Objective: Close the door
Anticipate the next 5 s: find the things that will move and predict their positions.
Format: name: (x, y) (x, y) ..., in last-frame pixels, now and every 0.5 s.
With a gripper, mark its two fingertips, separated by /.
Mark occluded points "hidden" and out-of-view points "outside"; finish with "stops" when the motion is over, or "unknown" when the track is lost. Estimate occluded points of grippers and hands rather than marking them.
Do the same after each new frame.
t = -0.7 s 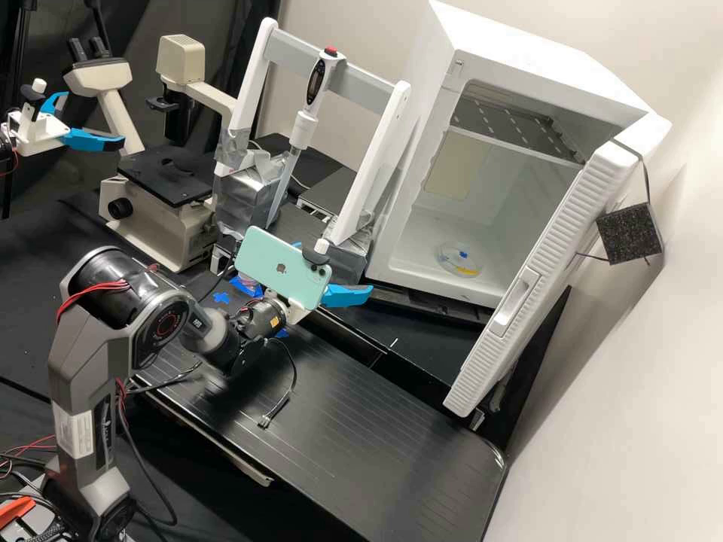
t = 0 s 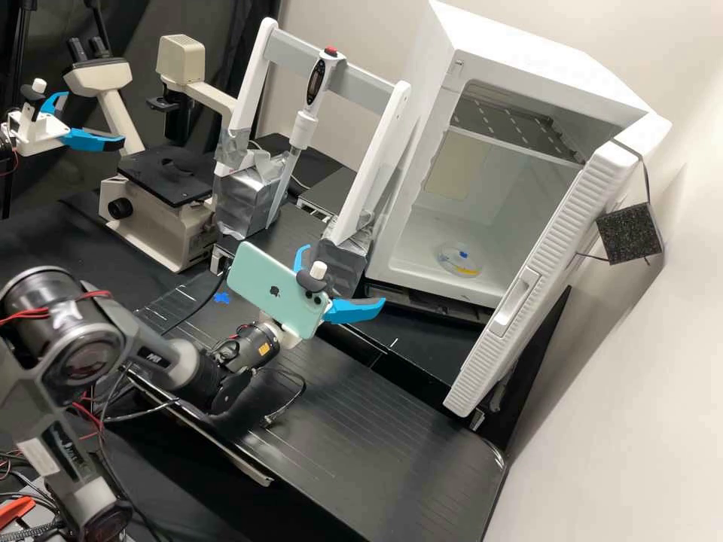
white incubator door: (558, 260) (558, 260) (558, 260) (558, 259) (556, 259) (558, 260) (558, 260) (558, 259) (555, 257) (541, 242) (514, 209)
robot's right gripper: (386, 307)/(300, 246) (453, 400)/(383, 290) (503, 421)/(436, 312) (505, 396)/(430, 295) (472, 358)/(389, 265) (435, 321)/(342, 244) (491, 386)/(412, 285) (506, 388)/(432, 290) (498, 382)/(423, 285) (479, 363)/(406, 270) (426, 303)/(331, 235)

